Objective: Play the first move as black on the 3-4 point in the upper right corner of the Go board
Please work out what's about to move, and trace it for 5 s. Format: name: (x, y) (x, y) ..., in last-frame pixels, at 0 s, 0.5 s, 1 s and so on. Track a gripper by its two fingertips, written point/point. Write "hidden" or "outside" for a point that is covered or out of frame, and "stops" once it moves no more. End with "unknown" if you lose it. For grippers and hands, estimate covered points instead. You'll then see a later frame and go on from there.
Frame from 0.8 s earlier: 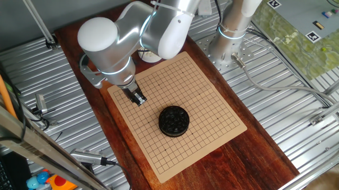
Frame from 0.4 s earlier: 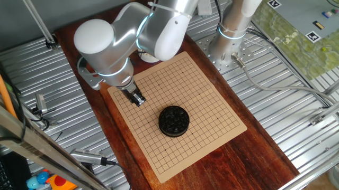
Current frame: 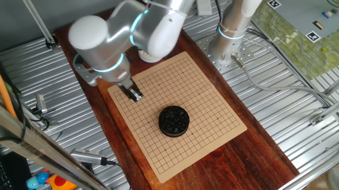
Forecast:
black Go stone: (138, 99) (126, 92) (125, 93) (125, 93) (127, 92) (129, 92) (128, 92) (129, 93) stops
gripper: (136, 99)/(136, 98) (125, 93)/(125, 92) (124, 94)/(124, 94) (125, 94)/(125, 94) (127, 94)/(127, 93) (128, 92)/(128, 92) (128, 93)/(127, 93) (129, 94)/(129, 93) stops

